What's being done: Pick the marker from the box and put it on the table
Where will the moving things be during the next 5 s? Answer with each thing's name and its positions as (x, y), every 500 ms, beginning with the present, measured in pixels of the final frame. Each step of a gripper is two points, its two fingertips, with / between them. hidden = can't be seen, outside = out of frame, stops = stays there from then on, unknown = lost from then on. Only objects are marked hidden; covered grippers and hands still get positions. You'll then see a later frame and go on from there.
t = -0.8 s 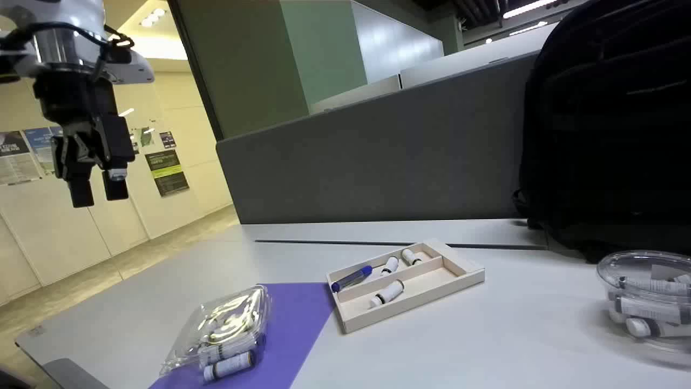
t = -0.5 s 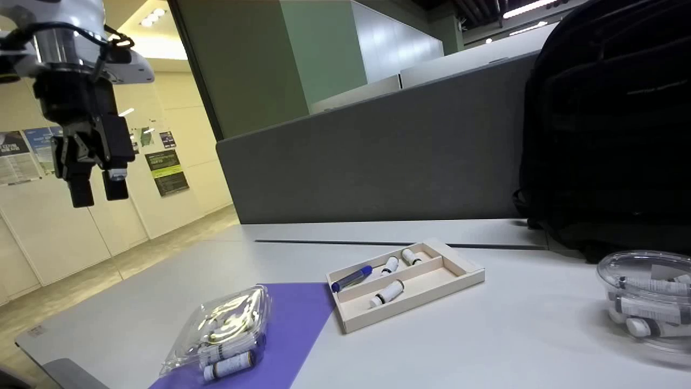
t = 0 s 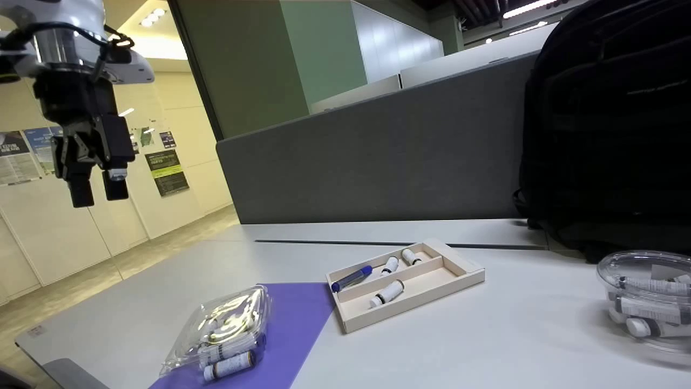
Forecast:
gripper: (119, 198)/(87, 204) (165, 187)/(136, 191) (265, 180)/(240, 181) (315, 203)/(293, 200) (321, 209)/(301, 205) (337, 227)/(315, 221) (352, 257)/(330, 247) (357, 271)/(335, 261) (359, 278)/(335, 269) (356, 283)/(342, 277) (354, 282)/(348, 280)

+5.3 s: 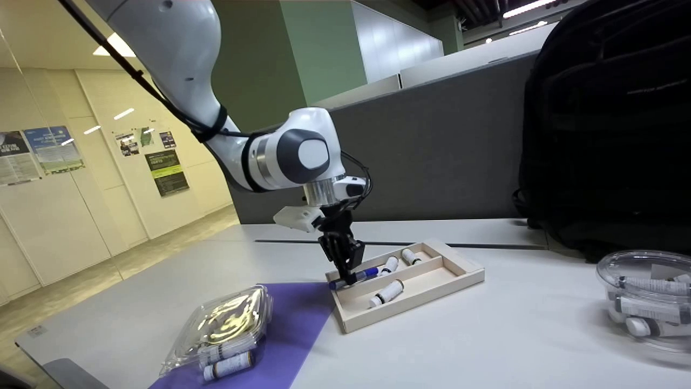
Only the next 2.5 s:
blue marker: (354, 279) (338, 275) (317, 280) (308, 293) (306, 307) (306, 307)
gripper: (353, 282)/(347, 280) (339, 277)/(332, 276) (320, 281)/(312, 282) (312, 294)/(303, 296) (317, 300)/(296, 307) (311, 283)/(272, 288)

